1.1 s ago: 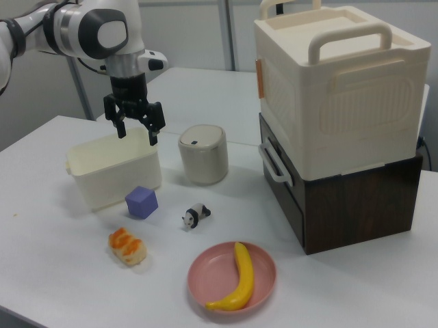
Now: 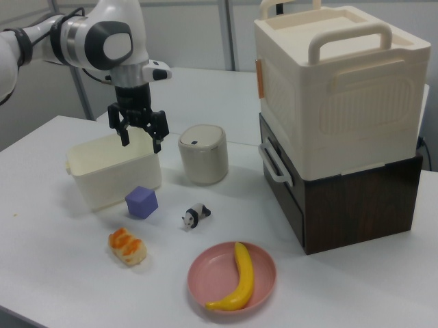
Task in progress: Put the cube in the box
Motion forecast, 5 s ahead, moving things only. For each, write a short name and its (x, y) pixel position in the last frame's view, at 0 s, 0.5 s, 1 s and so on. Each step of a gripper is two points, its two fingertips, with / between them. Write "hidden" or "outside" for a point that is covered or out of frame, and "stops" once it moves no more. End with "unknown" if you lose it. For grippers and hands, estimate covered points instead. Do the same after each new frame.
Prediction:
purple cube: (142, 202) (142, 202) (142, 202) (142, 202) (142, 202) (144, 199) (148, 191) (152, 181) (125, 150) hidden hidden
gripper: (159, 152)/(130, 147) (167, 170)/(136, 167) (167, 178)/(137, 178) (163, 188)/(133, 187) (160, 201)/(131, 194) (155, 205)/(126, 199) (157, 207)/(137, 204) (163, 186)/(144, 183) (136, 148)/(118, 143) (124, 149)/(97, 139) (128, 155)/(100, 146)

